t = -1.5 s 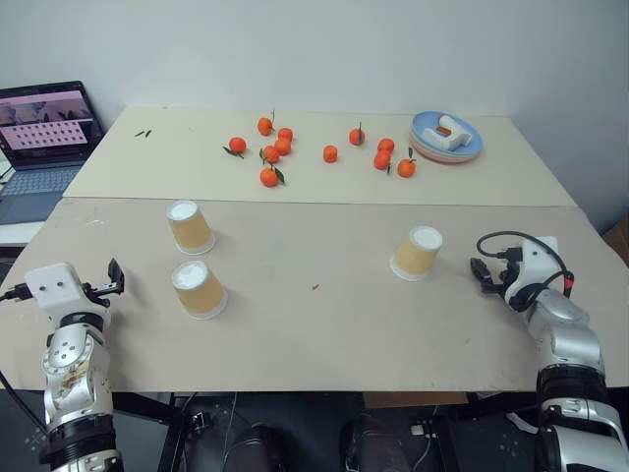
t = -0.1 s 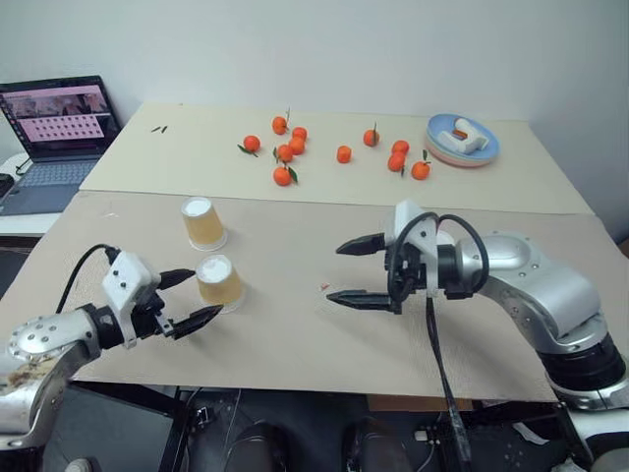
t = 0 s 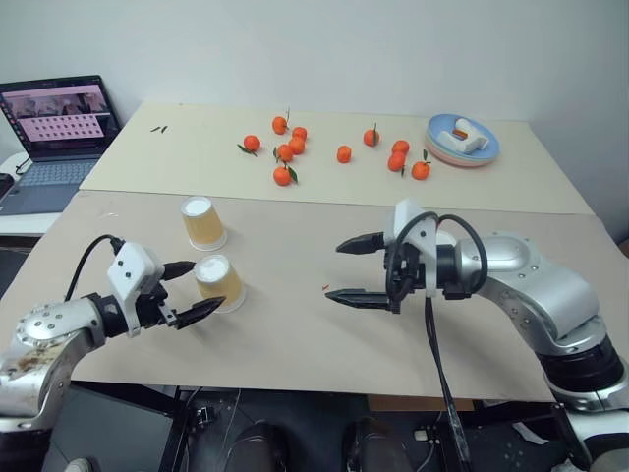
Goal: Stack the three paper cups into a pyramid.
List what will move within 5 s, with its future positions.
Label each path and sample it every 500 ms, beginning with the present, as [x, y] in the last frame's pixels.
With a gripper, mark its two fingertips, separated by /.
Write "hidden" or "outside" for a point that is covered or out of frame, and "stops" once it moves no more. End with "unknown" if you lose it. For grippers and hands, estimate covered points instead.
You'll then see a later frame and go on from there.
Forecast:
tan paper cup: [219, 283] [242, 275] [266, 266] [320, 265] [316, 271] stops
left gripper: [226, 298]/[197, 264] [253, 284]/[228, 250] [279, 269]/[260, 237] [335, 269]/[325, 237] [325, 246]/[310, 201] [282, 188]/[253, 157] [202, 197]/[160, 204] [213, 199]/[169, 204] [221, 196]/[177, 200] [224, 202]/[181, 205] [228, 212]/[186, 214]
right gripper: [324, 294]/[335, 250] [331, 283]/[345, 240] [337, 272]/[354, 231] [343, 264]/[362, 223] [347, 258]/[369, 218] [346, 259]/[367, 220] [342, 258]/[362, 220] [341, 256]/[361, 217] stops

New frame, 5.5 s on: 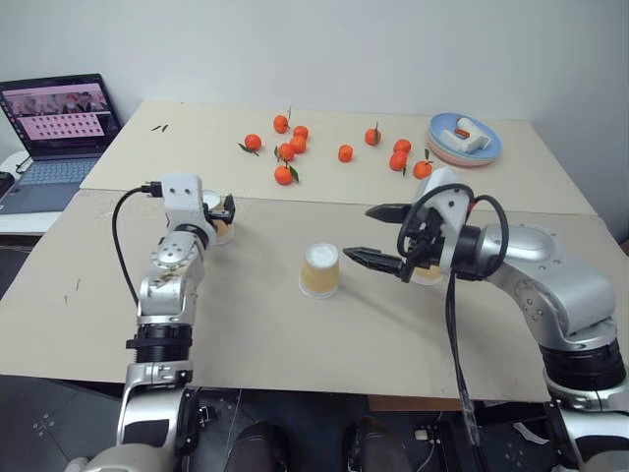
tan paper cup: [320, 270] [320, 270] [320, 270] [322, 270] [323, 270] [328, 270] [333, 270] [328, 270] [328, 270] [330, 272] [333, 273]
tan paper cup: [212, 218] [212, 218] [212, 218] [240, 244] [272, 275] [290, 270] [293, 270] [290, 259] [293, 258] [286, 264] [290, 264]
left gripper: [231, 194]/[188, 197] [230, 196]/[188, 198] [221, 201]/[193, 202] [251, 233]/[230, 221] [285, 274]/[273, 245] [307, 268]/[297, 240] [312, 267]/[302, 239] [310, 257]/[299, 230] [313, 257]/[300, 228] [309, 261]/[293, 222] [297, 262]/[276, 231]
right gripper: [343, 250]/[365, 213] [343, 250]/[365, 213] [343, 250]/[365, 213] [346, 248]/[370, 212] [350, 246]/[374, 209] [357, 244]/[382, 207] [356, 245]/[382, 207] [357, 245]/[383, 208] [358, 245]/[383, 209] [359, 246]/[383, 211] [358, 249]/[382, 214]

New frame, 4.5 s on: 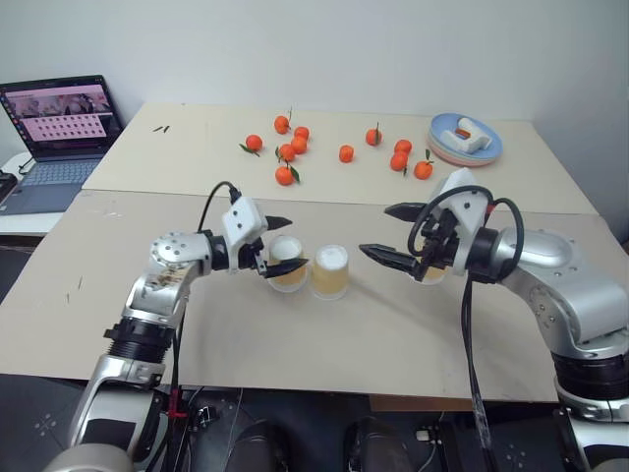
tan paper cup: [286, 264] [290, 264] stops
tan paper cup: [432, 258] [432, 258] [432, 258] [434, 258] [429, 257] [430, 257] [421, 255] [416, 253] [415, 248] [387, 162] [314, 216]
left gripper: [309, 261]/[293, 222] [297, 262]/[276, 231] [286, 263]/[259, 239] [280, 263]/[250, 243] [244, 259]/[216, 226] [249, 229]/[230, 186] [276, 252]/[266, 208] [285, 259]/[278, 213] [285, 259]/[279, 213] [288, 266]/[283, 221] [292, 270]/[287, 225]
right gripper: [359, 246]/[383, 211] [358, 249]/[382, 214] [357, 252]/[381, 217] [383, 238]/[411, 203] [462, 254]/[488, 224] [432, 269]/[456, 246] [417, 261]/[441, 238] [406, 251]/[430, 229] [407, 247]/[431, 229] [382, 166]/[408, 131] [307, 224]/[317, 181]

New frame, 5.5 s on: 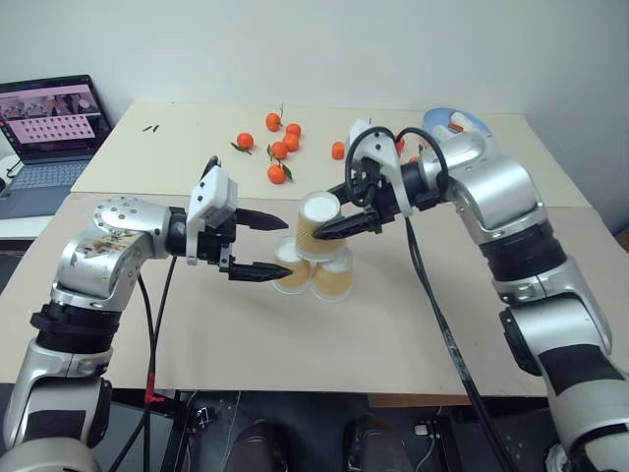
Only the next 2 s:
left gripper: [293, 272]/[289, 226] [294, 270]/[289, 225] [293, 258]/[280, 217] [197, 233]/[165, 223] [137, 221]/[94, 230]
right gripper: [313, 235]/[320, 196] [307, 242]/[314, 199] [312, 101]/[325, 62] [394, 180]/[425, 163] [445, 228]/[486, 226]

